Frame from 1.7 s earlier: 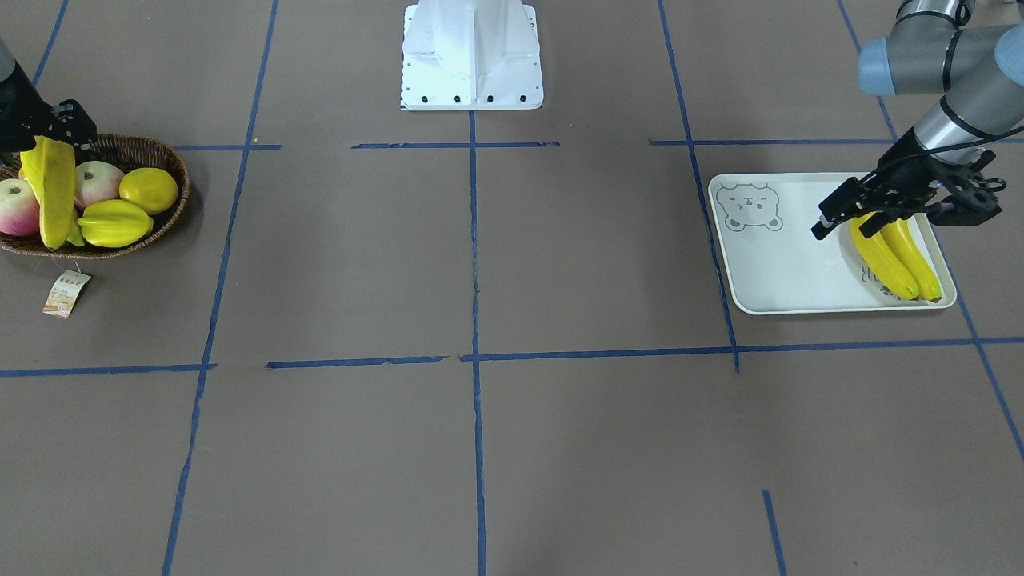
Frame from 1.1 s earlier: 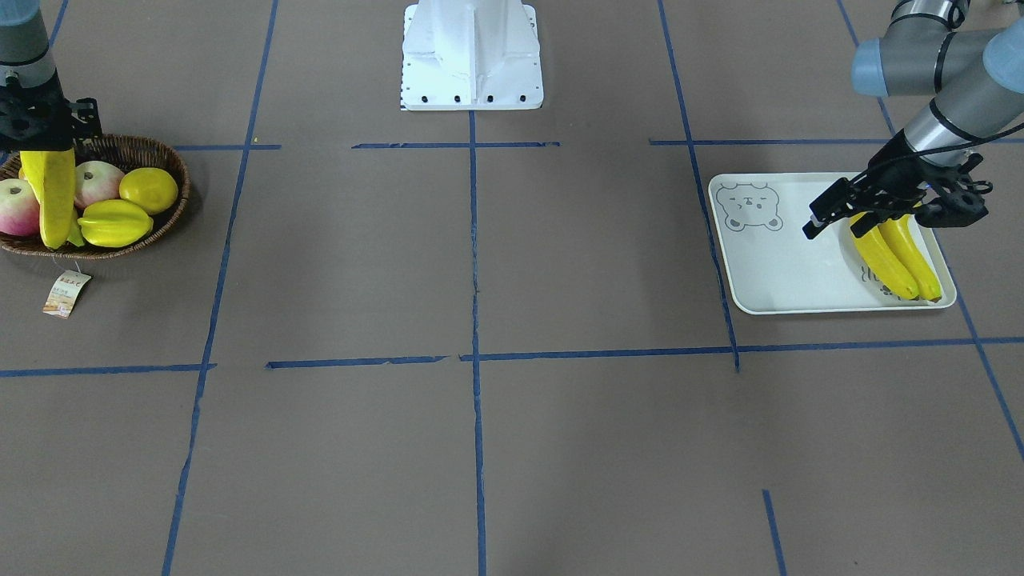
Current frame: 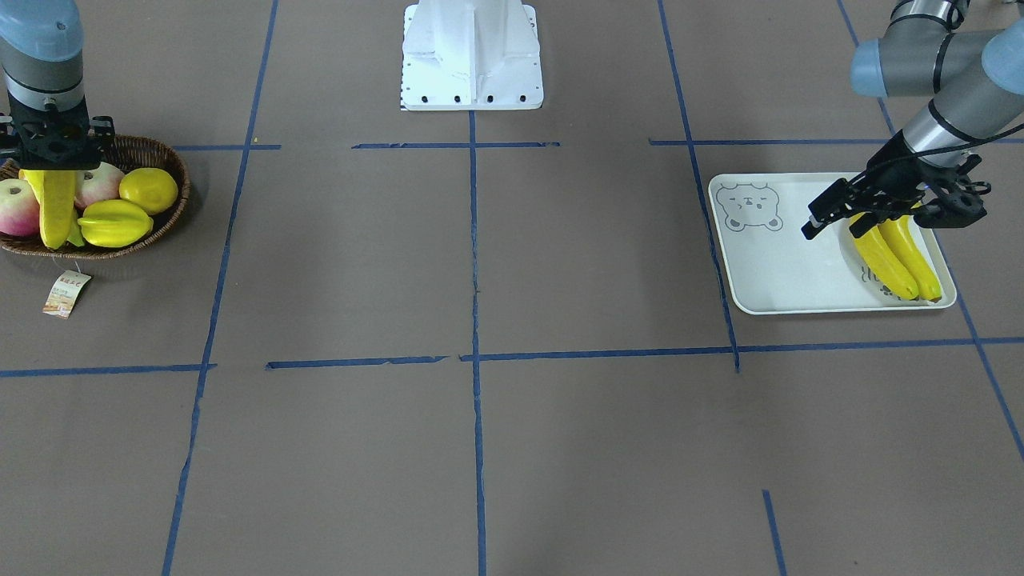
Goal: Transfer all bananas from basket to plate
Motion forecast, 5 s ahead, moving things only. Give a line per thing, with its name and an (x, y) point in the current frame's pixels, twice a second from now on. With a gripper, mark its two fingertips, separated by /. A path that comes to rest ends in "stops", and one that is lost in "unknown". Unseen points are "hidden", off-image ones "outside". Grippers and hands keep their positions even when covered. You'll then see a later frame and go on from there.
darker yellow banana: (58, 195) (58, 195) (58, 195) (67, 195) (80, 195) (92, 195) (183, 203) (279, 211) (375, 220) (410, 218) (434, 216)
robot's left gripper: (850, 235)/(806, 235) (850, 234)/(805, 235) (850, 234)/(805, 235) (850, 234)/(805, 234) (848, 235)/(803, 235) (824, 239)/(778, 237) (741, 240)/(696, 234) (628, 216)/(581, 202) (539, 199)/(490, 186) (491, 210)/(440, 199) (465, 221)/(412, 211)
robot's right gripper: (81, 160)/(31, 160) (80, 158)/(35, 159) (79, 157)/(39, 157) (78, 157)/(47, 157) (64, 146)/(29, 146) (123, 157)/(90, 157) (226, 207)/(199, 209) (314, 211)/(295, 217) (405, 190)/(390, 199) (450, 174)/(435, 185) (471, 168)/(456, 179)

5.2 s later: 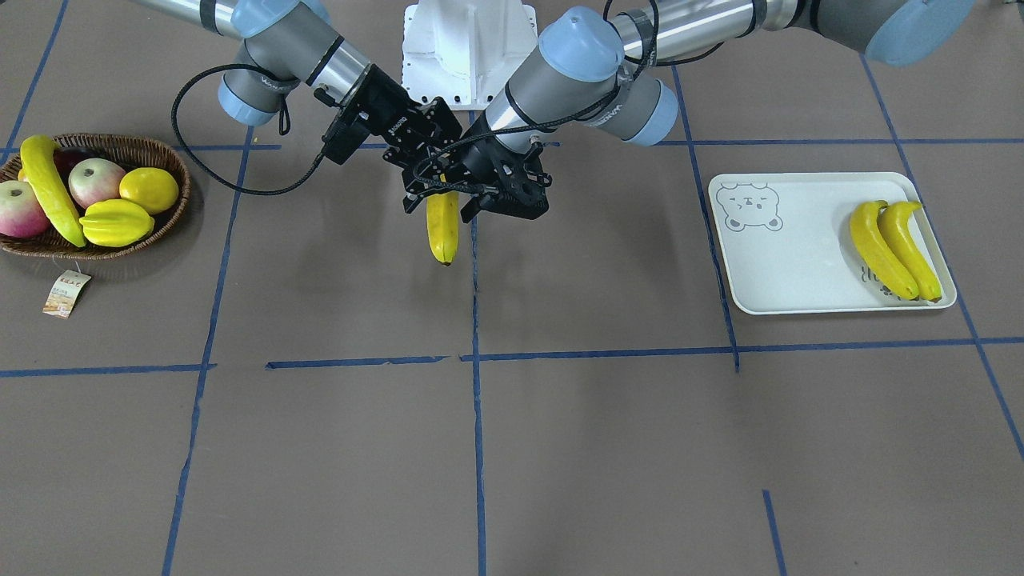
darker yellow banana: (443, 214) (442, 214) (441, 215) (441, 216) (442, 218) (469, 228) (525, 235) (620, 233) (697, 221) (761, 213) (810, 238)
robot's left gripper: (460, 218)/(407, 208) (451, 216)/(404, 208) (445, 220)/(412, 214) (439, 222)/(420, 219) (439, 221)/(420, 218) (451, 228)/(433, 225) (514, 247)/(497, 246) (624, 259)/(609, 262) (699, 241)/(684, 250) (760, 228)/(745, 238) (813, 258)/(803, 269)
robot's right gripper: (472, 167)/(457, 179) (472, 168)/(457, 179) (470, 169)/(455, 181) (469, 170)/(454, 181) (471, 168)/(442, 190) (465, 168)/(427, 191) (448, 150)/(403, 168) (372, 179)/(325, 184) (283, 204)/(224, 200) (156, 189)/(89, 191) (112, 180)/(42, 185)

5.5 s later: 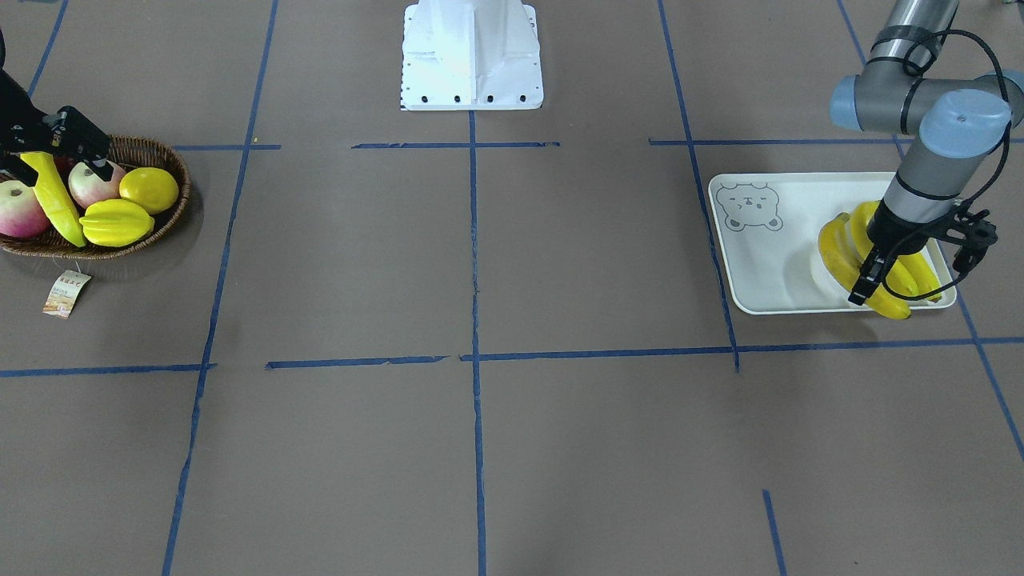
robot's left gripper: (860, 290)/(853, 301) (872, 285)/(865, 298) (881, 271)/(867, 297) (870, 252)/(852, 282) (832, 210)/(793, 230) (756, 179)/(705, 188) (734, 176)/(682, 183) stops
robot's right gripper: (109, 176)/(40, 182) (109, 174)/(39, 180) (109, 174)/(39, 180) (106, 175)/(37, 181) (79, 172)/(8, 180) (28, 150)/outside (16, 142)/outside (27, 142)/outside (33, 137)/outside (43, 144)/outside (59, 142)/outside

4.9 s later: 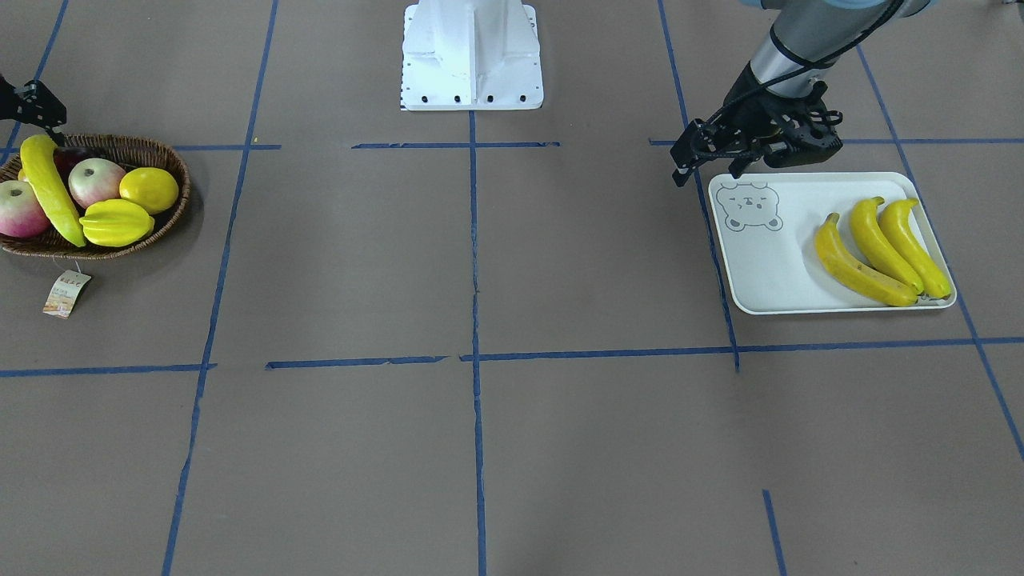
bright yellow banana: (50, 190) (50, 190) (50, 190) (50, 190) (46, 192) (41, 194) (49, 209) (76, 245) (173, 251) (299, 244) (381, 214)
robot's left gripper: (730, 175)/(678, 182) (729, 175)/(677, 182) (728, 175)/(676, 182) (728, 175)/(676, 182) (729, 175)/(677, 182) (729, 176)/(677, 183) (724, 174)/(672, 181) (685, 173)/(632, 177) (615, 176)/(562, 177) (553, 189)/(502, 182) (508, 205)/(458, 198)
robot's right gripper: (59, 143)/outside (56, 142)/outside (59, 152)/outside (69, 149)/(17, 162) (72, 151)/(30, 162) (61, 160)/(37, 166) (48, 161)/(24, 167) (91, 201)/(69, 208) (185, 221)/(166, 228) (321, 203)/(304, 211) (407, 177)/(393, 186)

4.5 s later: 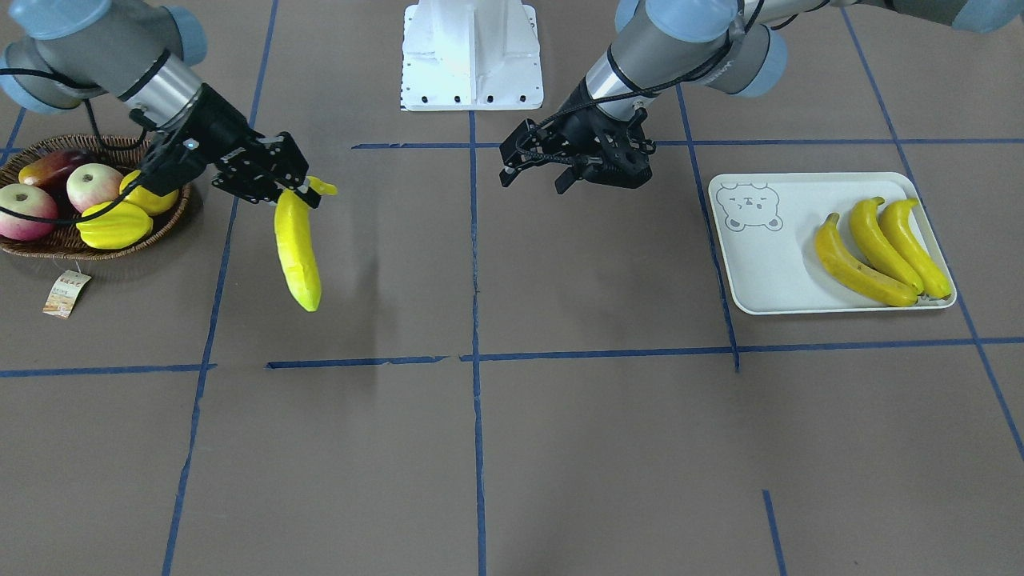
bright yellow banana: (298, 245) (380, 214) (421, 201) (436, 200) (436, 200) (436, 200) (435, 200) (439, 201) (445, 202) (470, 205) (538, 209)
robot's left gripper: (554, 189)/(503, 182) (509, 204)/(458, 198) (485, 209)/(433, 204) (464, 210)/(417, 206) (448, 210)/(411, 209) (444, 215)/(410, 215) (436, 217)/(416, 217) (439, 218)/(419, 219) (443, 221)/(424, 222) (458, 231)/(439, 232) (519, 260)/(502, 266)
robot's right gripper: (320, 204)/(303, 211) (406, 177)/(392, 187) (447, 162)/(433, 173) (454, 160)/(440, 172) (455, 159)/(442, 171) (456, 159)/(443, 170) (456, 159)/(442, 170) (454, 161)/(437, 175) (455, 149)/(420, 177) (449, 137)/(409, 163) (389, 164)/(341, 175)

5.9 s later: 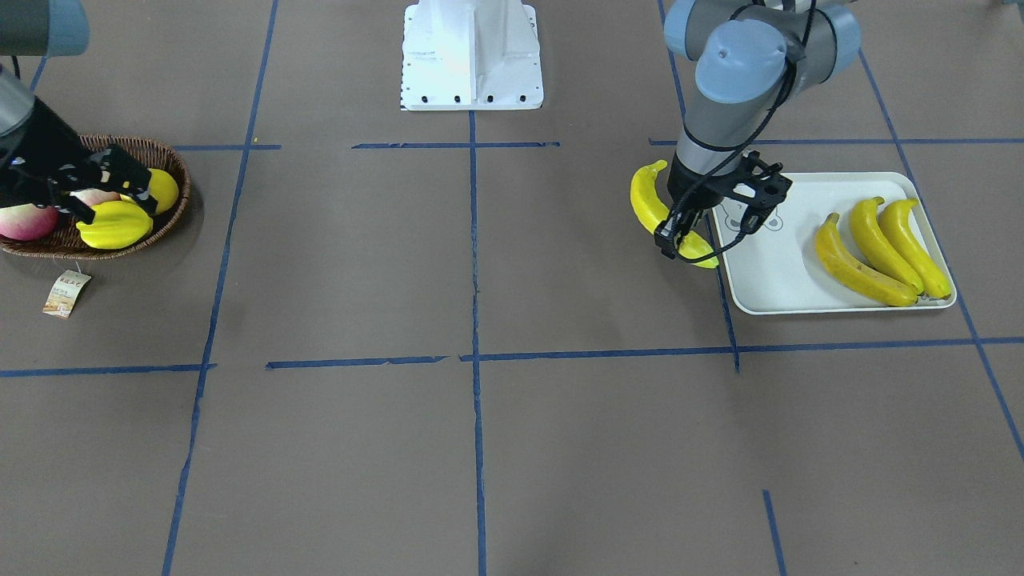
bright yellow banana: (661, 218) (748, 235) (783, 249) (812, 263) (840, 277) stops
robot's left gripper: (681, 240)/(669, 254) (766, 252)/(758, 268) (821, 291)/(815, 306) (862, 297)/(857, 313) (877, 279)/(866, 313) (903, 266)/(885, 300) (955, 251)/(914, 265) outside/(980, 226) outside outside outside
robot's right gripper: (152, 210)/(94, 220) (31, 217)/outside (16, 216)/outside (15, 215)/outside (14, 214)/outside (6, 215)/outside outside outside outside outside outside

